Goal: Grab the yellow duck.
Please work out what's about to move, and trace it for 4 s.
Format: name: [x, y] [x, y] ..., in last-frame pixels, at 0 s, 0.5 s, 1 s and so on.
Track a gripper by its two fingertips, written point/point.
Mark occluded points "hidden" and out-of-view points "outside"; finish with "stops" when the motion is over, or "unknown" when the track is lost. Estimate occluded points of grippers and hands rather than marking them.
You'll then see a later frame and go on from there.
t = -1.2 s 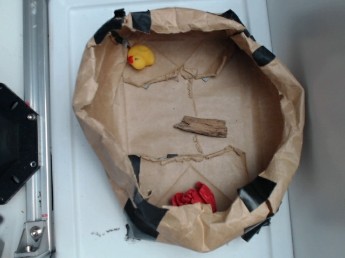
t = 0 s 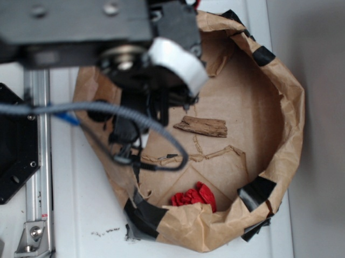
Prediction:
black robot gripper: [121, 73]/[172, 78] [128, 73]/[175, 83] [135, 73]/[178, 89] [127, 55]/[168, 72] [124, 43]/[164, 61] [123, 44]/[160, 61] [127, 49]/[155, 62] [131, 48]/[152, 58] [132, 38]/[154, 48]

